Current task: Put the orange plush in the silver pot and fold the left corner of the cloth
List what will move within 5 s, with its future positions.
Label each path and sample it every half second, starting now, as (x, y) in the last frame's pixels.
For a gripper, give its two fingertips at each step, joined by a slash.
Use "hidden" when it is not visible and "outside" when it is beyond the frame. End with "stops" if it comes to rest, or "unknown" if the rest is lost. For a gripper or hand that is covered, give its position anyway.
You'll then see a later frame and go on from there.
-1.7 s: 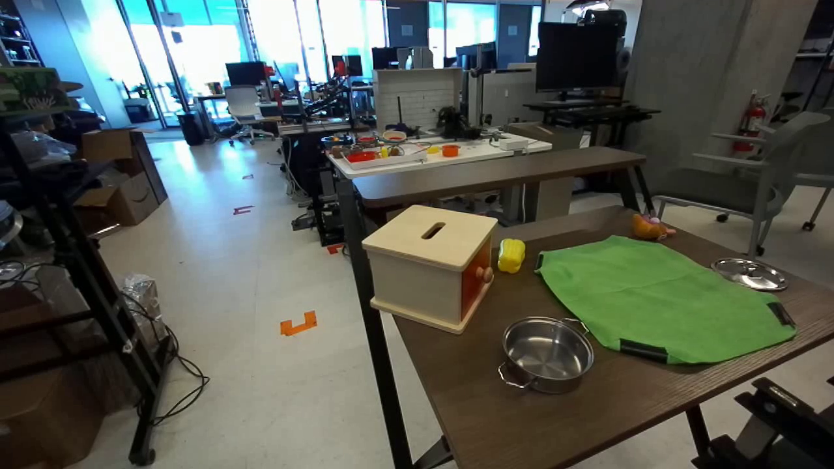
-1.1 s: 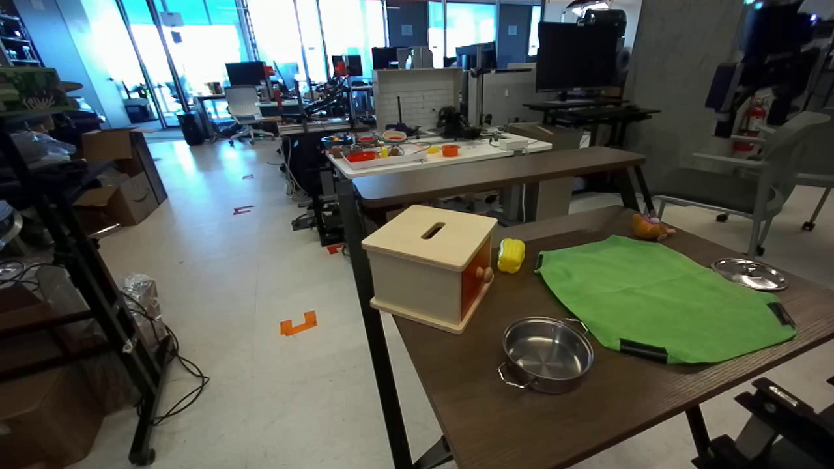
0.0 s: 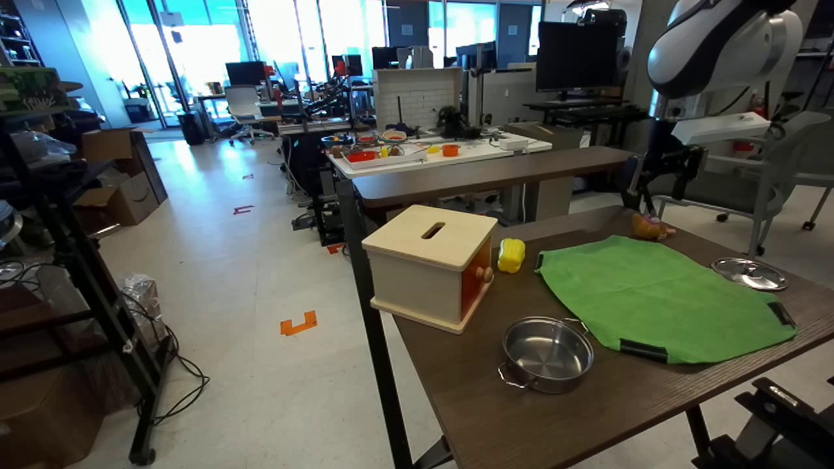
orange plush toy: (650, 228) (652, 228) (653, 228) (662, 212) (650, 212) (627, 219) (608, 233) (589, 249) (569, 264) (563, 268) (566, 288)
gripper: (678, 200)/(638, 208) (673, 216)/(635, 223) (659, 231)/(643, 234) (662, 222)/(655, 223) (658, 198)/(652, 200) (620, 213)/(615, 217) (595, 241)/(592, 246) (577, 268)/(575, 274) (558, 263)/(556, 269) (550, 261)/(548, 268) (561, 257)/(552, 282)

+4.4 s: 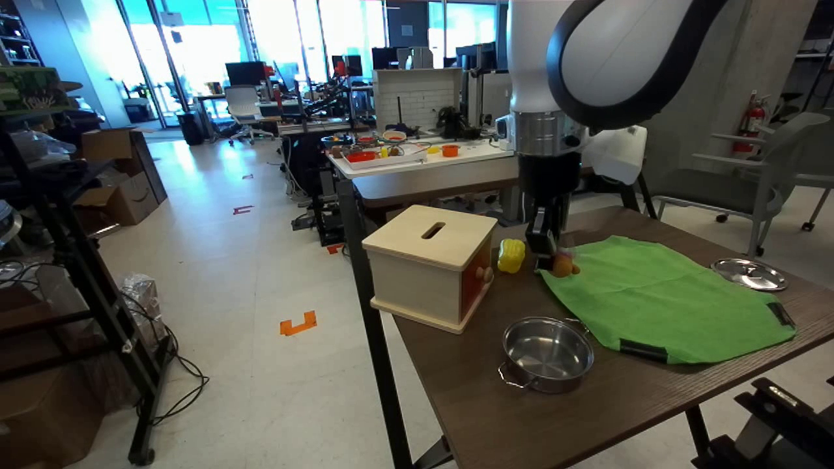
orange plush toy: (562, 263) (567, 288) stops
gripper: (549, 261)/(547, 267) (560, 259)/(552, 280) (564, 251)/(551, 281) (564, 251)/(551, 281) (564, 251)/(551, 281) (553, 250)/(541, 282) (554, 254)/(542, 286) (549, 278)/(542, 301) (535, 283)/(535, 286) (512, 251)/(510, 260) (540, 245)/(528, 277)

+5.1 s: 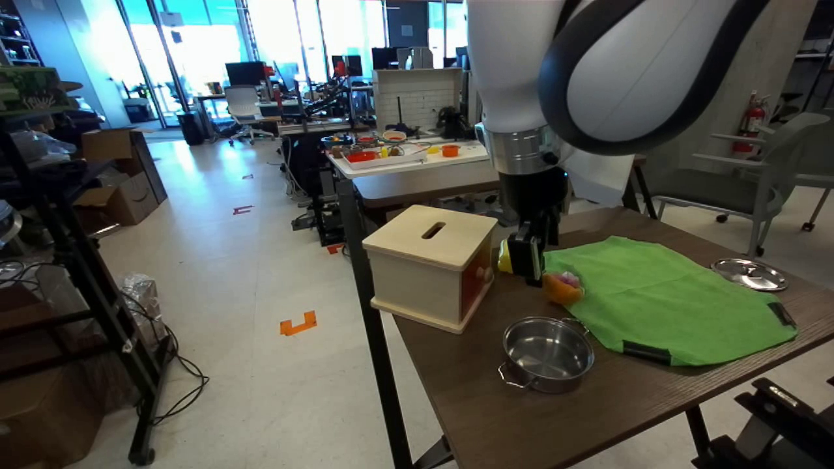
orange plush toy: (563, 288) (563, 288) (558, 285) (549, 283) (540, 281) (529, 272) (523, 296) (528, 318) (539, 328) (550, 337) (553, 337)
gripper: (551, 244)/(536, 282) (580, 251)/(565, 282) (564, 264)/(556, 288) (551, 274)/(549, 284) (542, 278)/(541, 281) (520, 258)/(520, 262) (512, 284)/(512, 288) (510, 318)/(510, 324) (526, 326)/(526, 331) (537, 307)/(541, 336) (527, 271)/(533, 326)

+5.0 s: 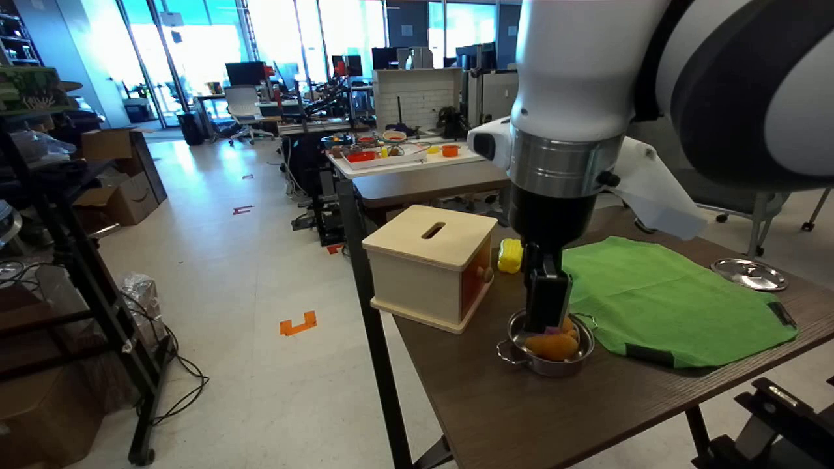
green cloth: (663, 301) (663, 301) (663, 301) (663, 301) (663, 301) (663, 298) (662, 296) (665, 291) (669, 285) stops
gripper: (527, 271)/(533, 326) (566, 243)/(573, 295) (647, 278)/(664, 334) (655, 290)/(674, 342) (637, 313)/(658, 367) (622, 334)/(639, 376) (621, 340)/(624, 349) (624, 339)/(625, 344) (634, 297)/(634, 302) (647, 247)/(647, 251) (645, 250)/(646, 253)

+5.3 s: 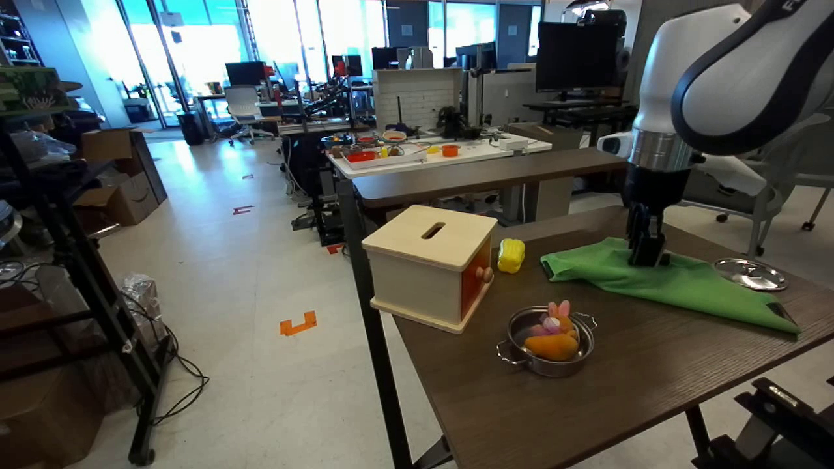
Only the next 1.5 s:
gripper: (636, 267)/(636, 270) (623, 263)/(626, 273) (608, 240)/(616, 265) (599, 213)/(604, 244)

